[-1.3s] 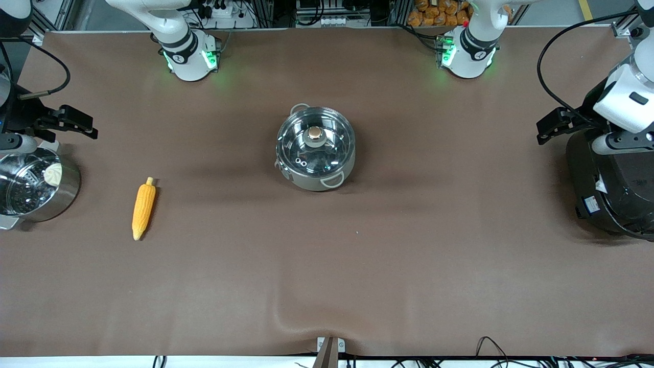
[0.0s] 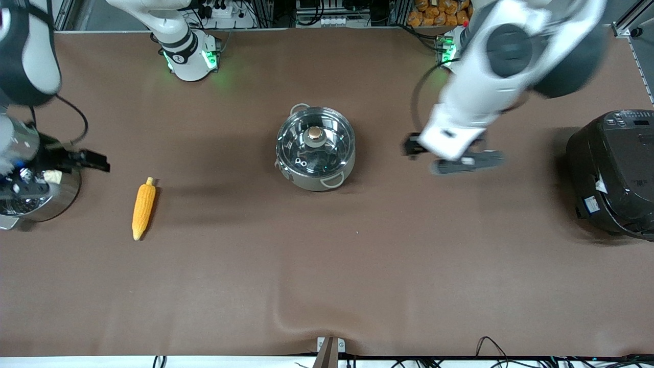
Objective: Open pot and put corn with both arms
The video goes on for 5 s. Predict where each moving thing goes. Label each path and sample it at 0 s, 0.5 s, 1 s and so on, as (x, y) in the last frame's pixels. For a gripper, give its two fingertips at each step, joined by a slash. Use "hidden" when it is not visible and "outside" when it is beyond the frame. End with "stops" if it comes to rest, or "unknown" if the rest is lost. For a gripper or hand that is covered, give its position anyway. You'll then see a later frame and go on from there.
yellow corn cob: (144, 209) (144, 209) (144, 209) (144, 209) (144, 209) (142, 209) (147, 208) (157, 207) (193, 194) (260, 166) (306, 146)
glass pot lid with knob: (316, 140) (316, 140) (316, 140) (316, 140) (316, 140) (316, 140) (342, 146) (385, 157) (429, 173) (441, 179) (438, 179)
robot's left gripper: (412, 157)/(449, 151) (332, 156)/(364, 148) (308, 150)/(337, 140) (300, 140)/(328, 131) (304, 141)/(327, 134) (307, 140)/(322, 135) (305, 138)/(320, 133) (354, 143)/(371, 137) (444, 174)/(460, 167) (436, 180)/(449, 174) (432, 179)/(445, 173)
robot's right gripper: (72, 170)/(107, 169) (88, 200)/(119, 199) (107, 203)/(135, 202) (123, 205)/(149, 205) (128, 206)/(153, 205) (135, 206)/(147, 205) (132, 209)/(143, 207) (139, 207)/(151, 203) (185, 195)/(196, 189) (253, 169)/(263, 160) (299, 144)/(307, 135)

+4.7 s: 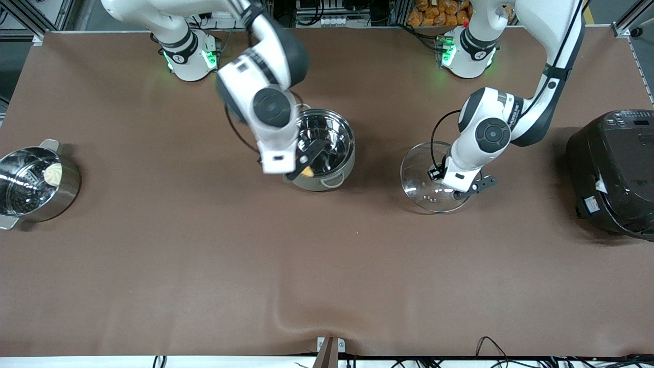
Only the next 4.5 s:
yellow corn cob: (295, 151) (315, 143) (316, 144) stops
robot's left gripper: (435, 178)/(448, 172) (436, 180)/(449, 175) (436, 186)/(459, 175) (467, 187)/(497, 174) (503, 184)/(540, 176) (523, 163)/(565, 158) (543, 147)/(587, 144) (531, 140)/(575, 140) (526, 139)/(570, 139) (522, 141)/(565, 141)
robot's right gripper: (277, 157)/(286, 147) (309, 145)/(316, 136) (309, 148)/(316, 139) (311, 145)/(317, 137) (301, 151)/(318, 131) (245, 171)/(272, 152) (149, 178)/(184, 162) (60, 136)/(99, 127) (51, 126)/(90, 123) (45, 127)/(85, 124)

